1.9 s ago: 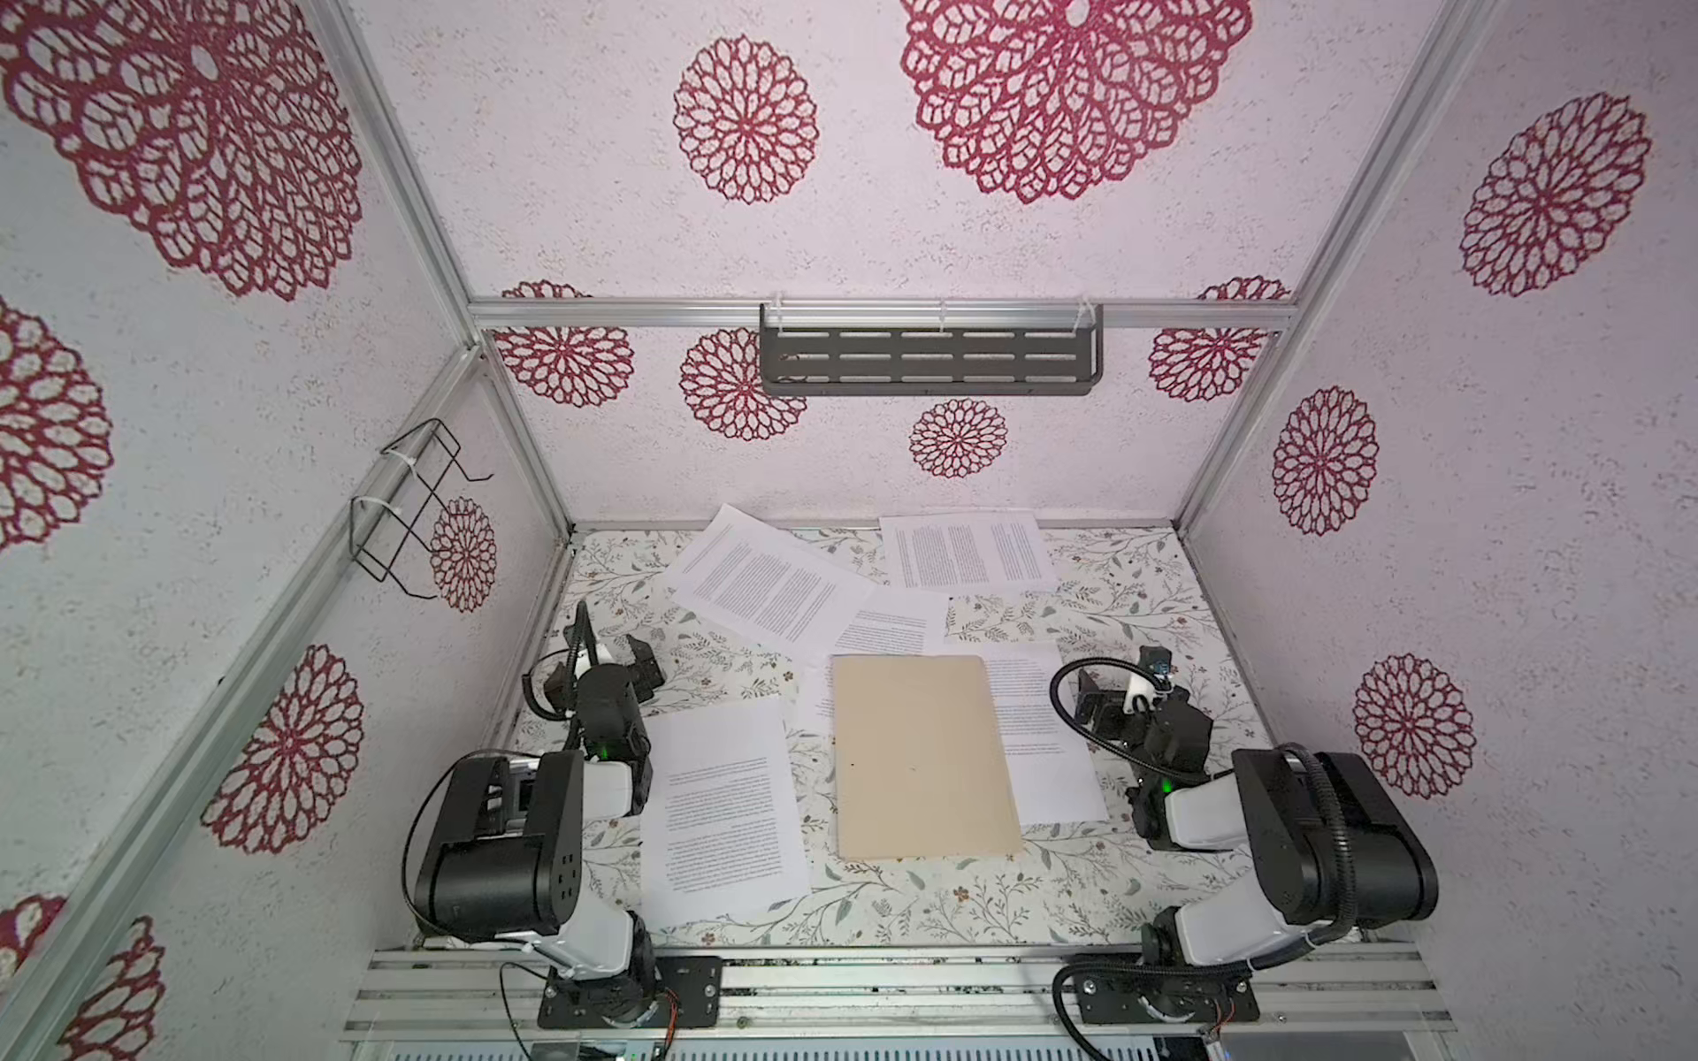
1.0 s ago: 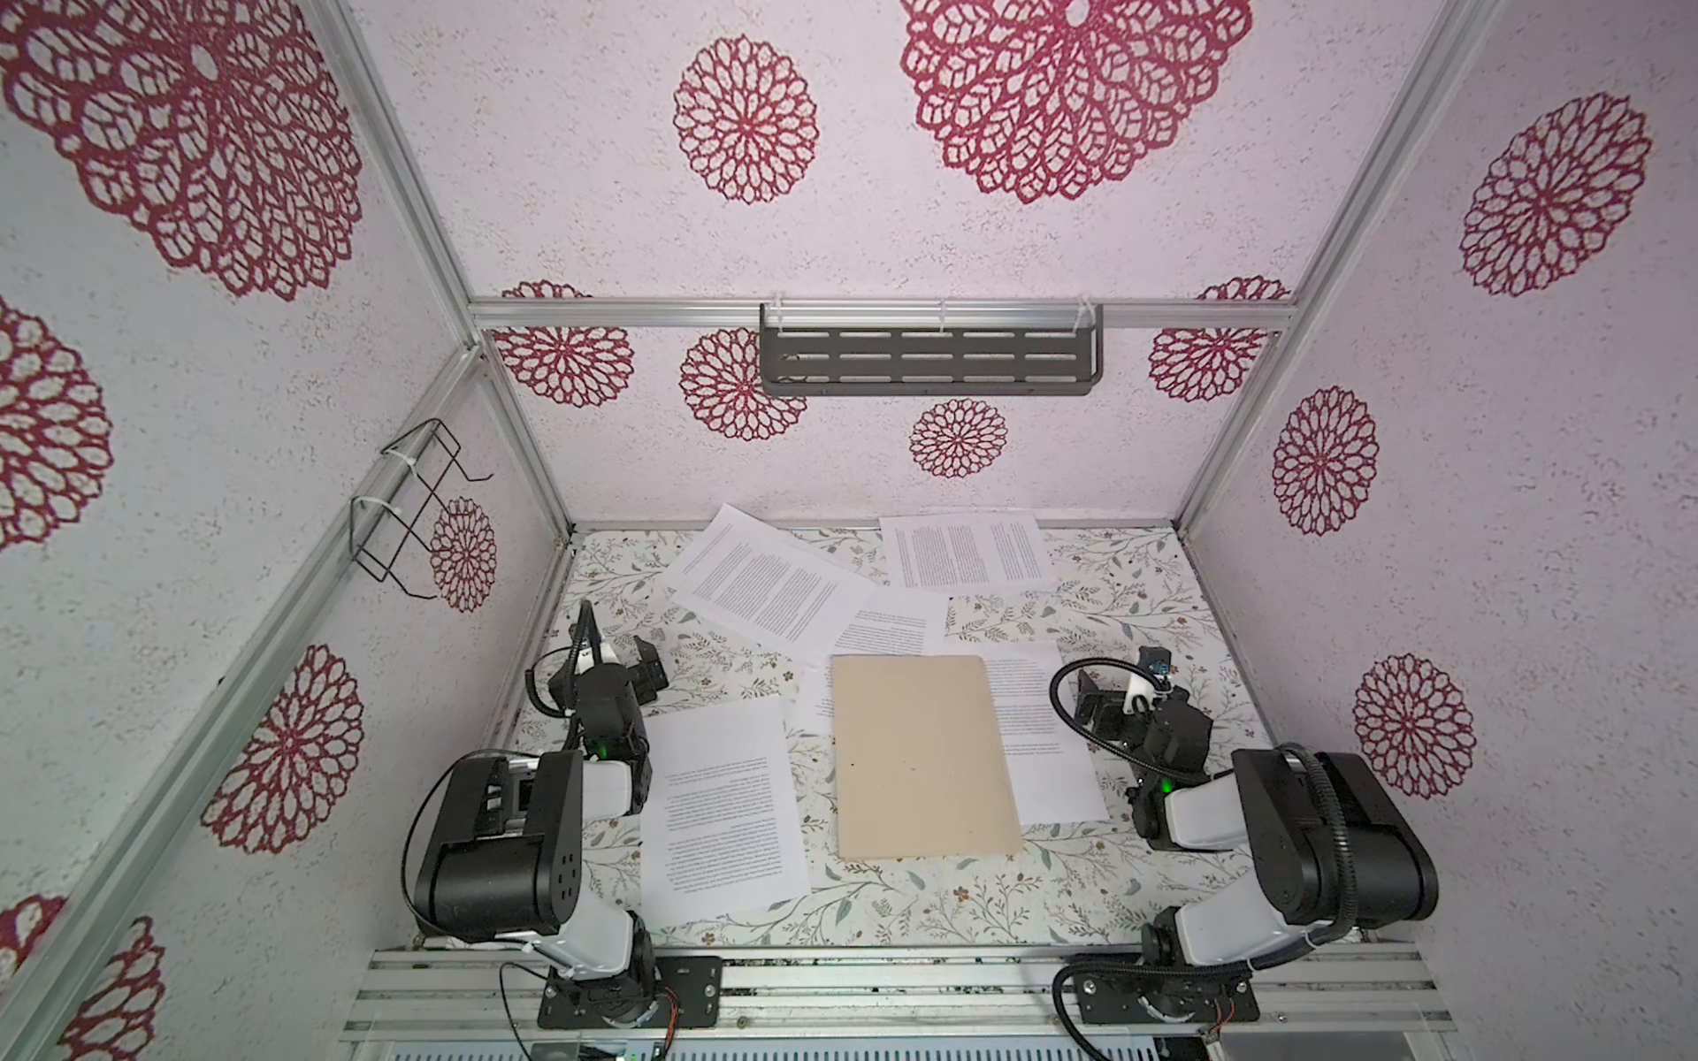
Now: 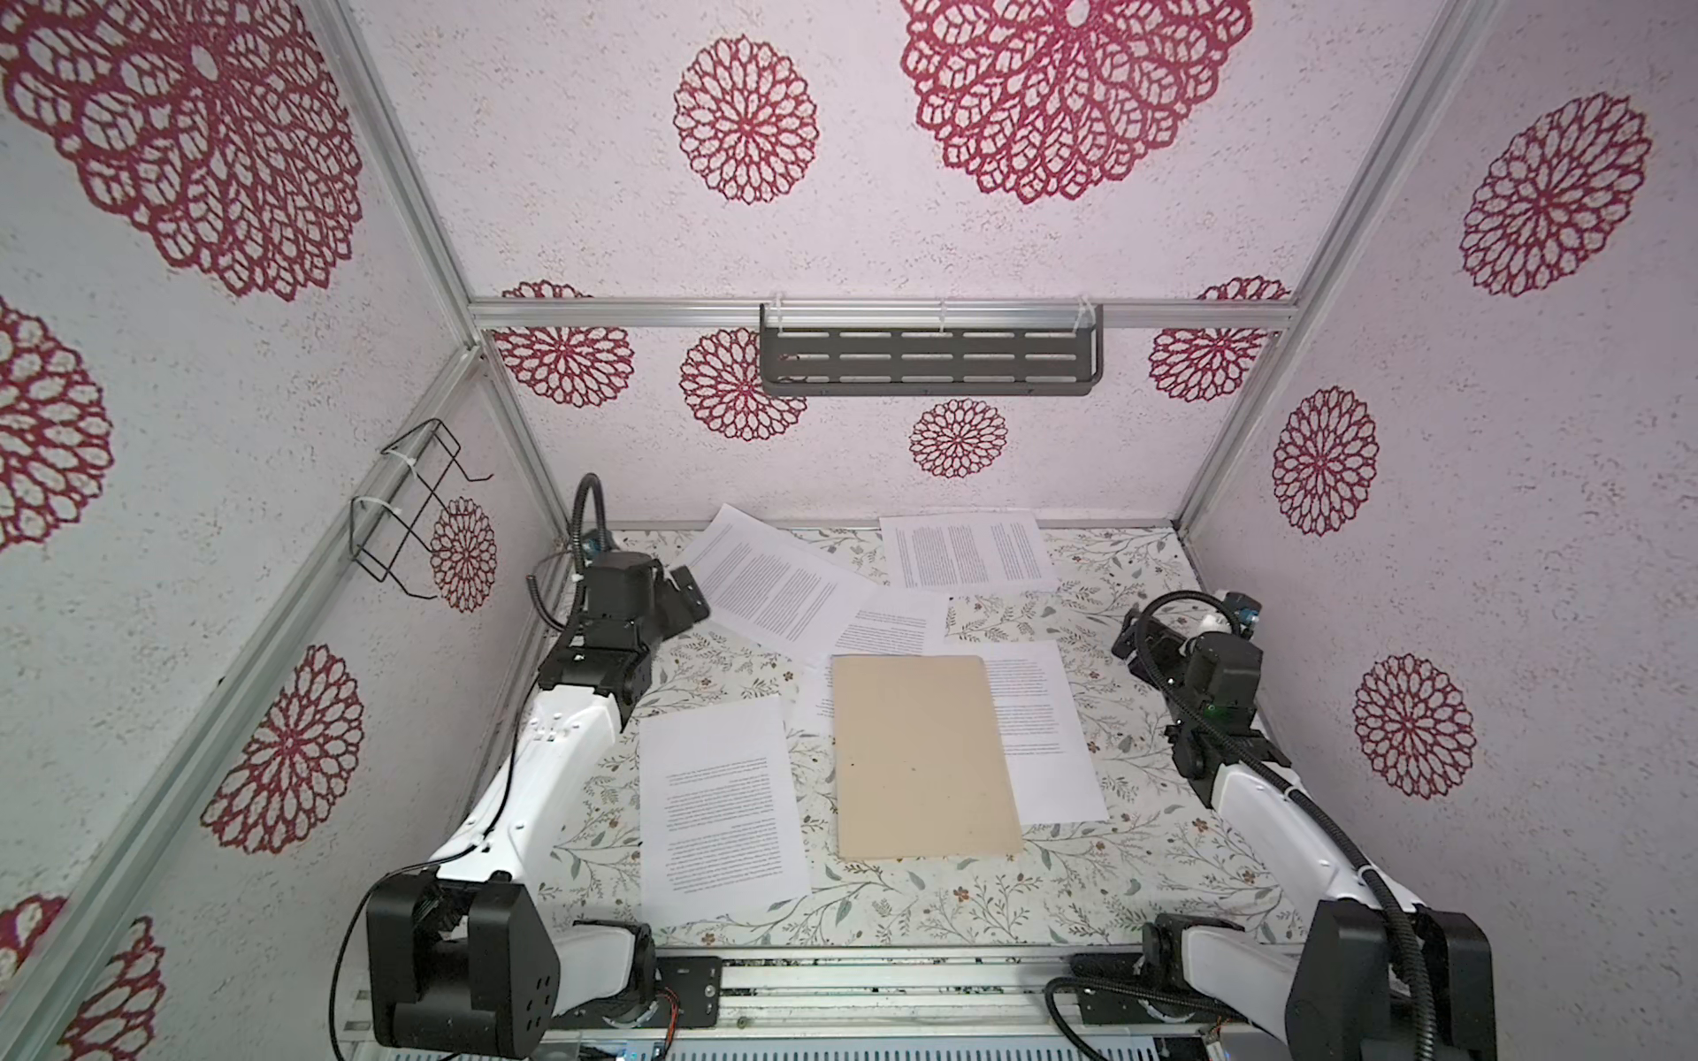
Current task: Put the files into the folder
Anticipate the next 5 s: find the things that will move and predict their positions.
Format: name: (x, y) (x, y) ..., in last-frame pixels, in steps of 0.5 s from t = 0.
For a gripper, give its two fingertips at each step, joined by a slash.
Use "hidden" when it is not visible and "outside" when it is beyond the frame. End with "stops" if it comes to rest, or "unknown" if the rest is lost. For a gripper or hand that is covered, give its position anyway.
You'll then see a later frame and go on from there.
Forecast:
tan cardboard folder: (921, 753) (921, 753) (921, 753) (925, 753) (927, 751) (928, 749) (932, 737) (956, 698) (1047, 683) (1143, 697) (1138, 680)
white printed sheet: (1014, 732) (1014, 732) (1014, 732) (1018, 732) (1021, 733) (1024, 734) (1026, 732) (1037, 715) (1053, 714) (1088, 758) (1082, 750)
left gripper: (682, 568)/(706, 613) (781, 656)/(801, 697) (812, 674)/(828, 711) (821, 674)/(837, 711) (823, 674)/(839, 712) (825, 674)/(841, 713) (825, 668)/(842, 706) (828, 624)/(849, 653) (833, 632)/(853, 664) (933, 659)/(946, 688) (996, 667)/(1009, 694)
right gripper: (1114, 653)/(1133, 613) (1008, 717)/(996, 686) (974, 732)/(964, 711) (969, 732)/(961, 716) (963, 731)/(957, 718) (957, 730)/(953, 721) (954, 705)/(954, 699) (970, 658)/(970, 653) (1059, 623)/(1059, 617) (1143, 618)/(1143, 613) (1153, 605)/(1153, 600)

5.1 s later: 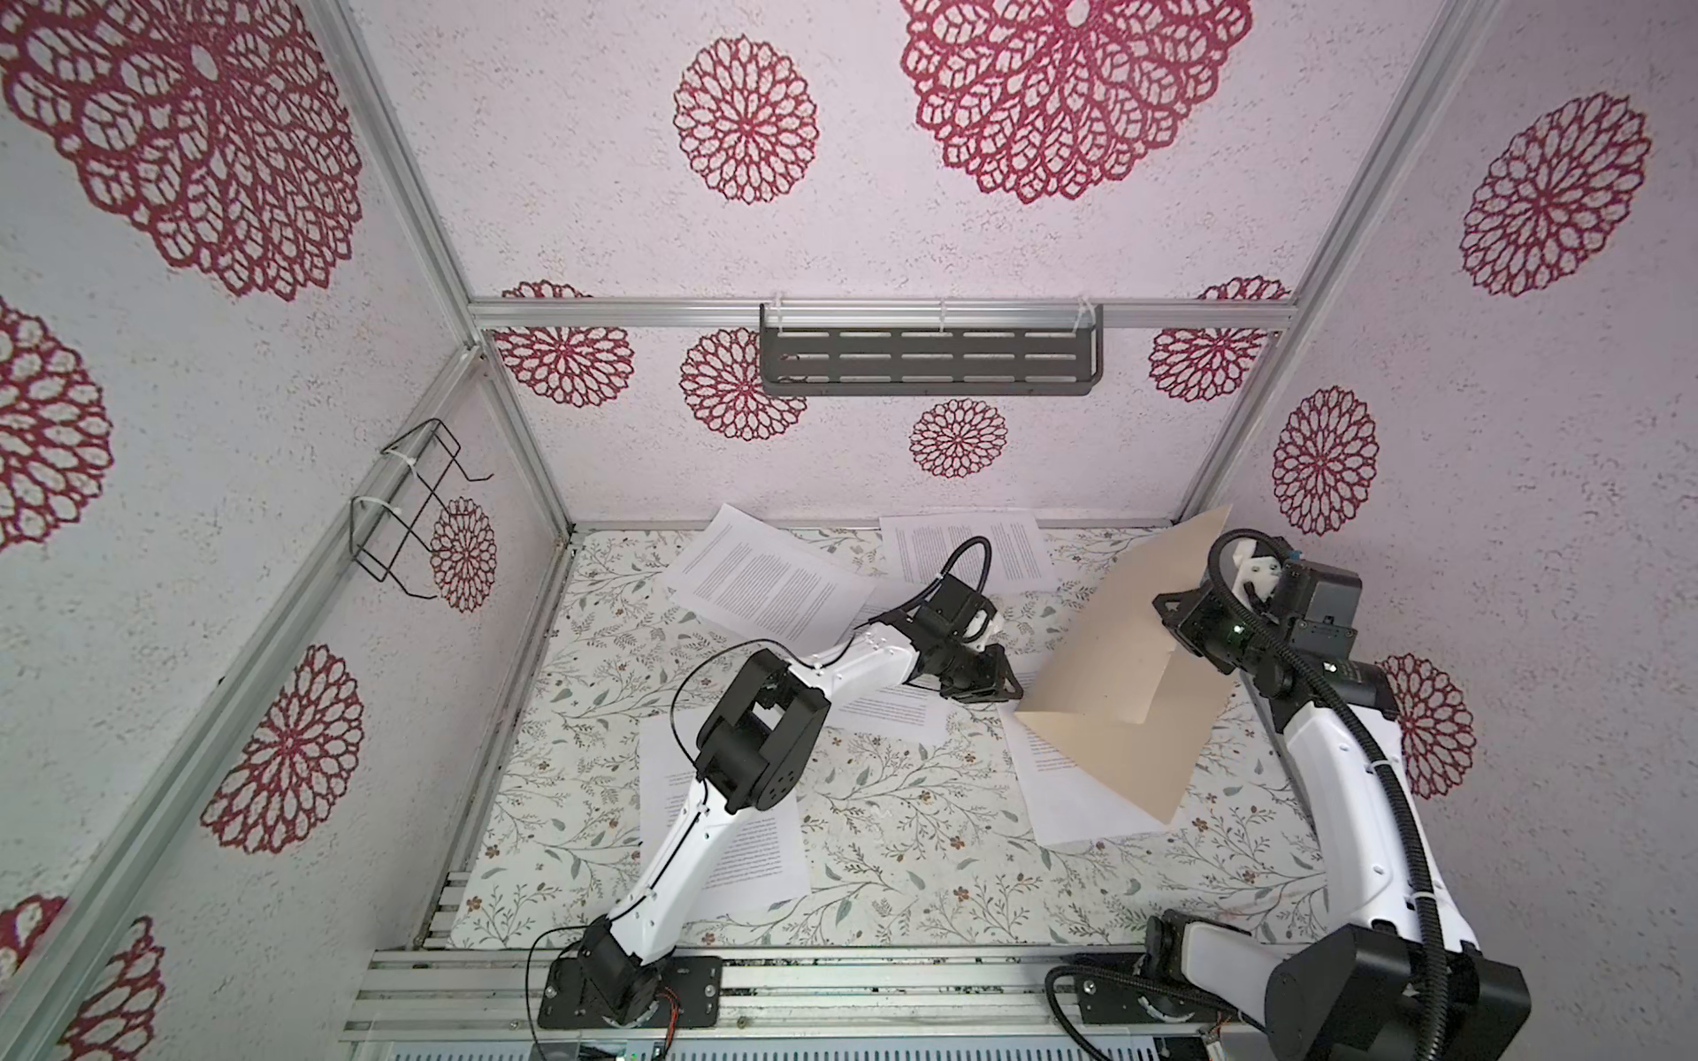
tan cardboard folder: (1135, 676) (1129, 663) (1122, 684) (1125, 717) (1112, 726) (1064, 712) (1041, 704) stops
white printed sheet: (1080, 748) (1060, 730) (1006, 719) (908, 741) (887, 745) stops
white printed sheet: (883, 663) (883, 663) (872, 663) (829, 659) stops
left gripper: (1008, 668)/(1022, 695) (997, 670)/(1008, 703) (948, 667)/(959, 702) (859, 677)/(867, 712) (869, 639)/(883, 673) (816, 578)/(836, 606) (882, 580)/(899, 613) (923, 658)/(933, 690) (905, 676)/(915, 708) stops
right gripper: (1154, 602)/(1154, 597) (1163, 595)/(1163, 589) (1151, 619)/(1151, 614) (1127, 649)/(1127, 642) (1080, 619)/(1080, 611) (952, 585)/(961, 568) (1023, 638)/(1025, 621) (1044, 711)/(1045, 698) stops

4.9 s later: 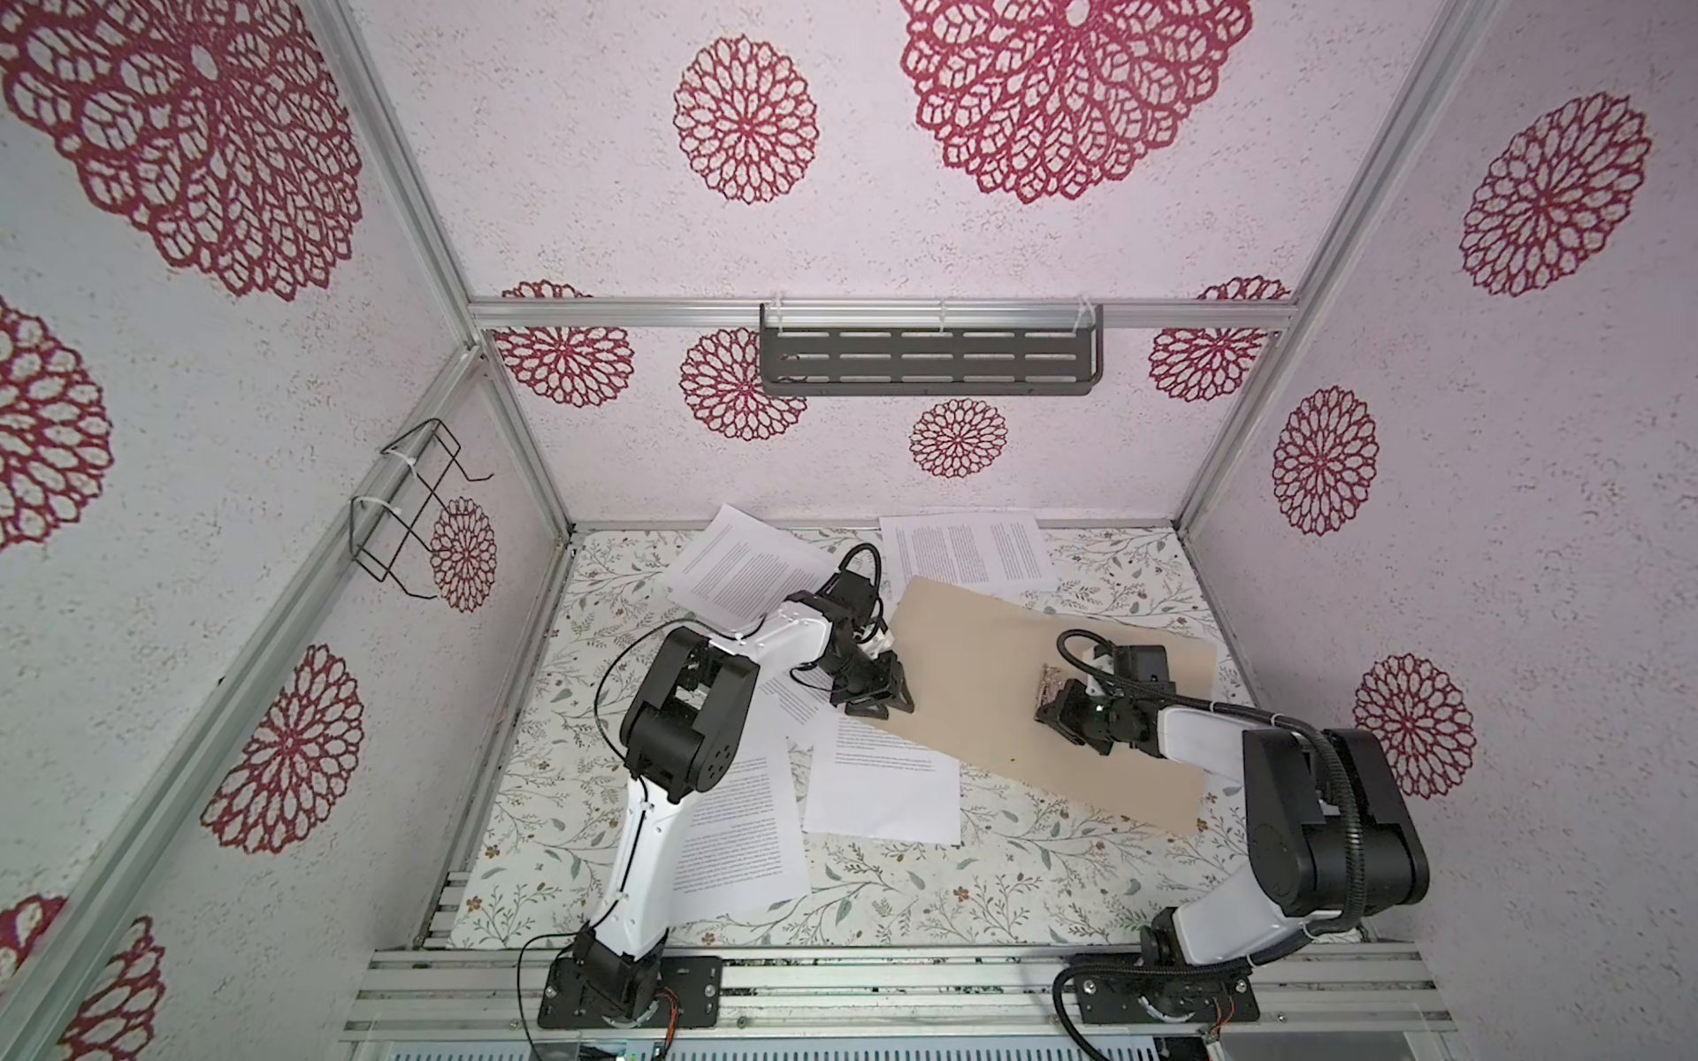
tan cardboard folder: (1043, 698) (1040, 700) (1027, 700) (1008, 700) (987, 698) stops
left gripper: (902, 676)/(913, 708) (878, 668)/(891, 700) (857, 666)/(870, 698) (860, 650)/(874, 684) (860, 660)/(870, 695) (852, 676)/(860, 711) stops
right gripper: (1037, 719)/(1040, 708) (1037, 719)/(1040, 708) (1024, 719)/(1027, 708) (1005, 721)/(1010, 710) (990, 721)/(995, 711) (987, 721)/(992, 711) (992, 726)/(995, 713) (997, 727)/(1000, 714) (1016, 697)/(1012, 681) (999, 716)/(996, 703) (1021, 654)/(1017, 639)

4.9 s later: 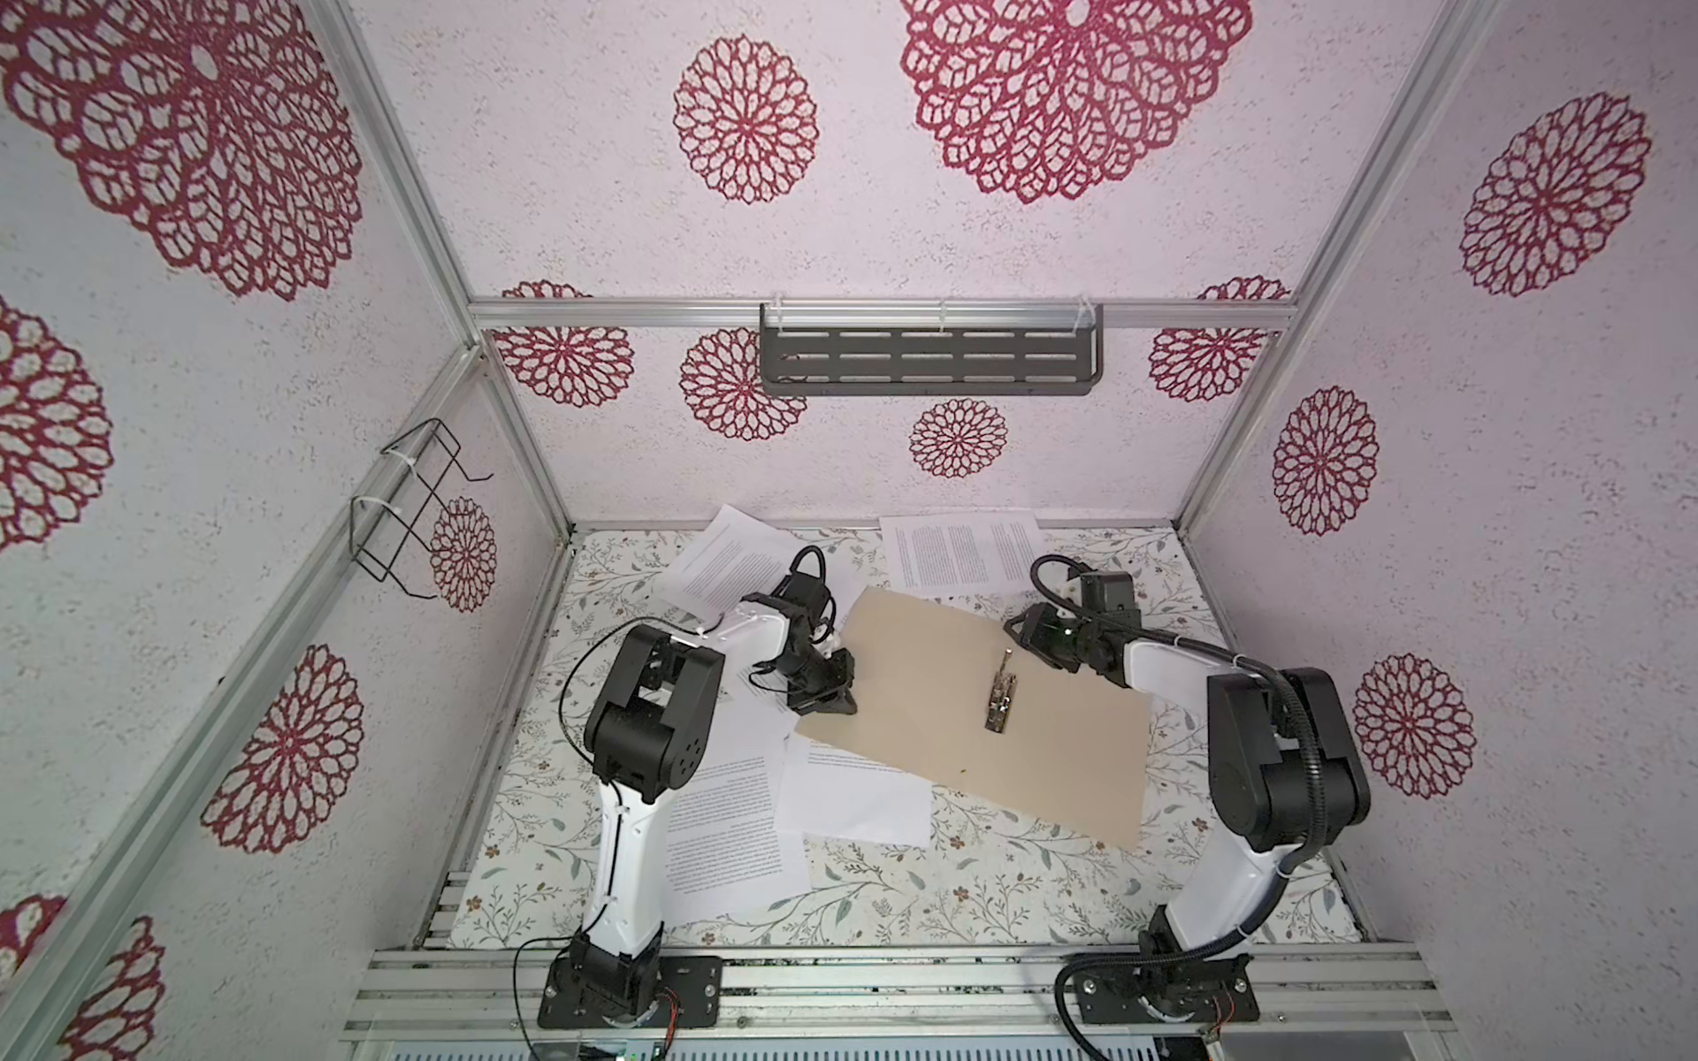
tan cardboard folder: (987, 708) (987, 708) (987, 708) (991, 708) (1033, 704) (1053, 703) stops
left gripper: (849, 676)/(857, 711) (839, 640)/(850, 678) (835, 628)/(847, 668) (851, 644)/(861, 686) (897, 645)/(908, 687) (882, 602)/(895, 642) (752, 621)/(774, 657) (705, 682)/(729, 718) (713, 686)/(739, 723) (714, 677)/(742, 712) (708, 674)/(737, 708)
right gripper: (1011, 637)/(1006, 623) (1051, 703)/(1050, 683) (1090, 741)/(1101, 715) (1120, 741)/(1143, 712) (1152, 711)/(1178, 684) (1174, 694)/(1201, 668) (1074, 686)/(1088, 649) (959, 733)/(961, 693) (882, 742)/(876, 704) (810, 721)/(799, 692) (774, 715)/(757, 692)

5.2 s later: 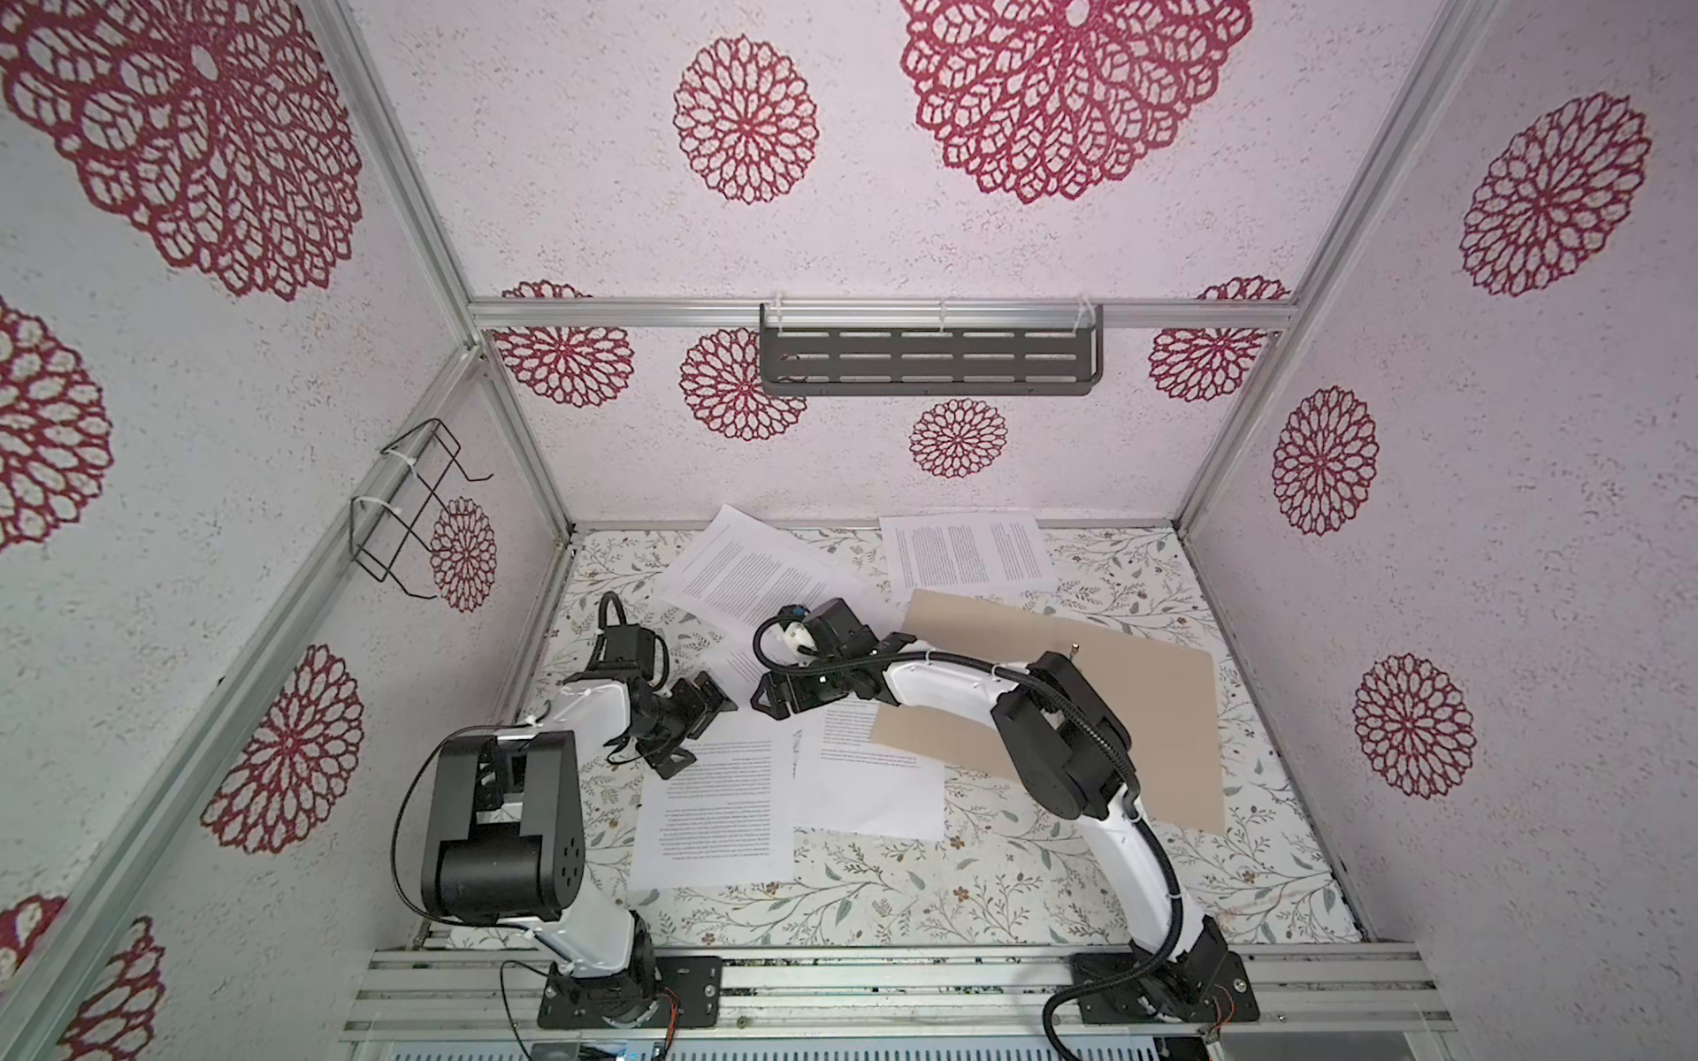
white printed sheet: (799, 653) (798, 652) (794, 646) (788, 639) (780, 628) (767, 613) stops
right gripper: (769, 719)/(751, 698) (761, 720)/(743, 702) (759, 712)/(743, 694) (762, 710)/(747, 691) (763, 712)/(747, 694) (759, 721)/(743, 706) (772, 743)/(753, 727) (769, 751)/(748, 737) (767, 756)/(747, 744) stops

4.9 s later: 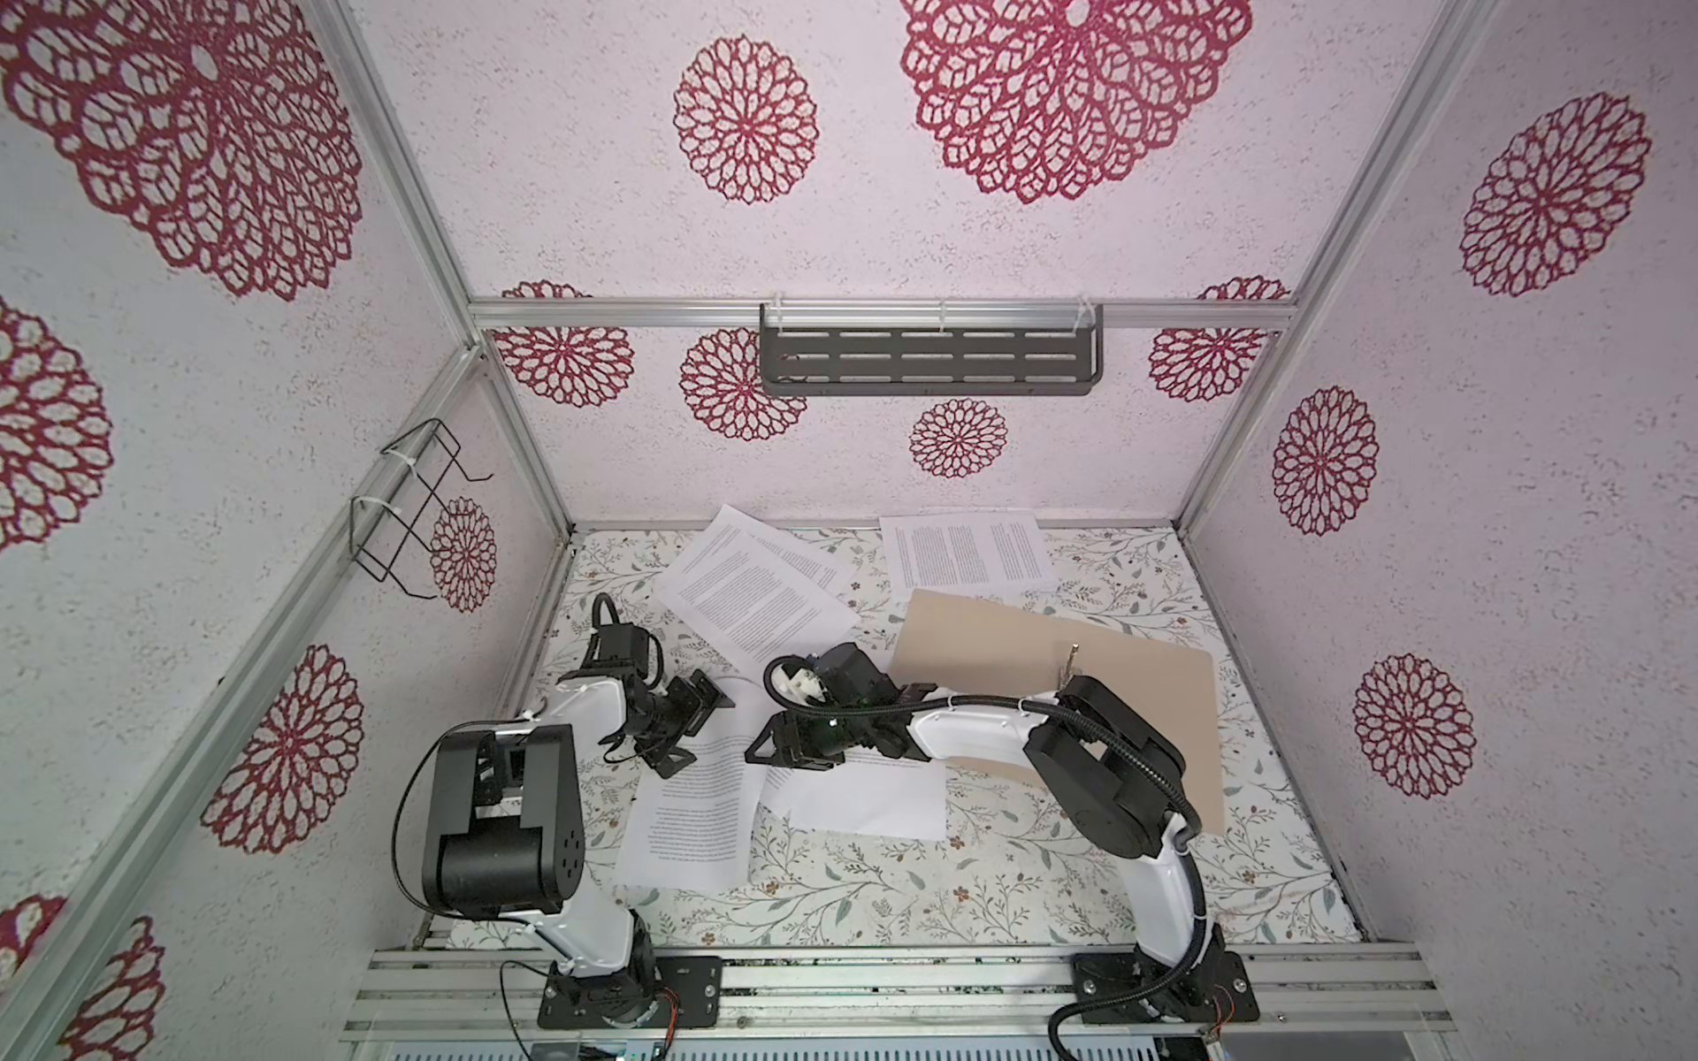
white printed sheet: (695, 780) (703, 780) (707, 780) (718, 765) (736, 742) (779, 713) (921, 655) (1002, 612) (990, 602) (980, 602) (974, 610)
white printed sheet: (759, 605) (759, 605) (759, 605) (759, 605) (759, 605) (762, 618) (780, 683) (792, 721) stops
left gripper: (700, 671)/(732, 706) (699, 670)/(732, 704) (697, 668)/(731, 703) (690, 659)/(725, 692) (683, 645)/(717, 676) (697, 632)/(729, 663) (799, 623)/(821, 660) (868, 622)/(884, 663) (881, 629)/(897, 671) stops
right gripper: (761, 767)/(746, 756) (766, 775)/(751, 763) (767, 780)/(756, 767) (766, 757)/(760, 748) (769, 732)/(765, 724) (800, 700)/(797, 694) (938, 644)/(936, 638) (1015, 605)/(1012, 599) (1000, 600)/(998, 595) (989, 604)/(987, 599) (987, 613)/(984, 607)

